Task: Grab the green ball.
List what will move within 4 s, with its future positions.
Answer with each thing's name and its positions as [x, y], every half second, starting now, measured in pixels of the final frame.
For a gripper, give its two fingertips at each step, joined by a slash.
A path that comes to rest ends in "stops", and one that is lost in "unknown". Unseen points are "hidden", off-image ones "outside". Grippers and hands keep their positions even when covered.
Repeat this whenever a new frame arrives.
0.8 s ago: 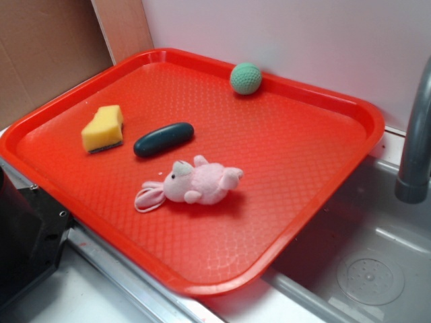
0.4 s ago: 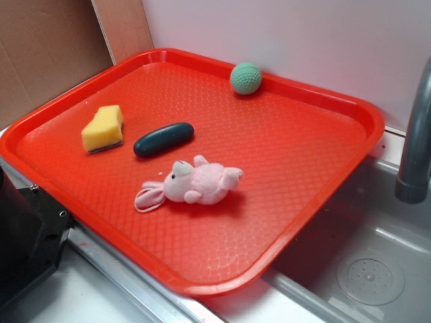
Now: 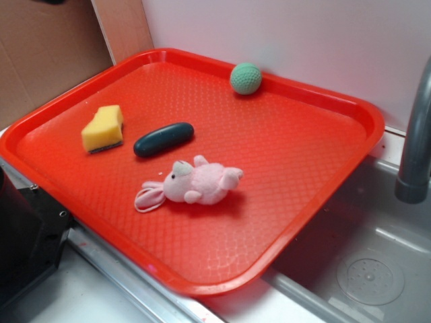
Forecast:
robot's right gripper: outside [112, 34]/[158, 37] [170, 65]/[213, 70] [207, 81]/[246, 91] [224, 89]/[260, 100] [233, 91]/[255, 97] [225, 89]/[241, 94] [198, 74]/[215, 79] [146, 60]/[164, 60]

